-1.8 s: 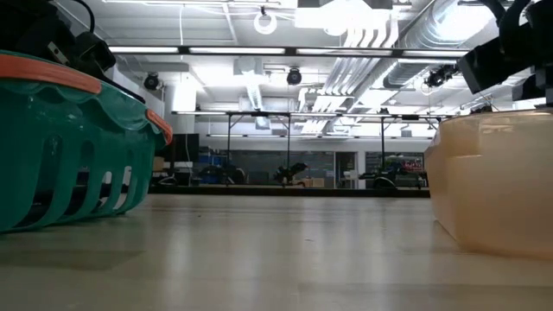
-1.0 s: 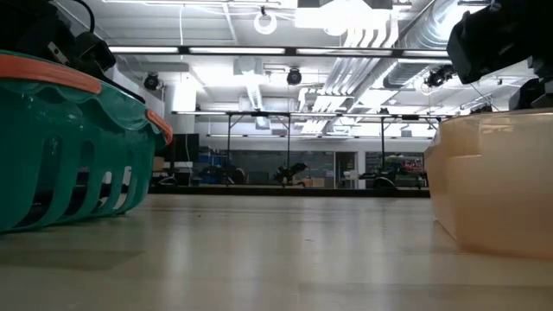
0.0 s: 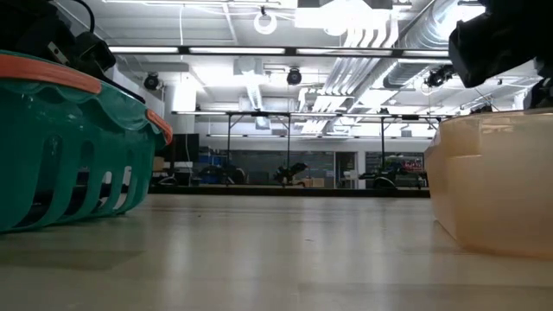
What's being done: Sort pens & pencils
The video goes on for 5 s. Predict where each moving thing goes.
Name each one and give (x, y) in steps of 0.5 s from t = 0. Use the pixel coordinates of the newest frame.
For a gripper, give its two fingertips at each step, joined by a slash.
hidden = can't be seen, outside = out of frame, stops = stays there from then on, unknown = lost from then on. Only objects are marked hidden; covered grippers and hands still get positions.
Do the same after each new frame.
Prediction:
robot's right gripper: outside (546, 101)/(537, 109) outside outside outside outside outside outside outside (443, 15)/(443, 15) (441, 43)/(441, 43)

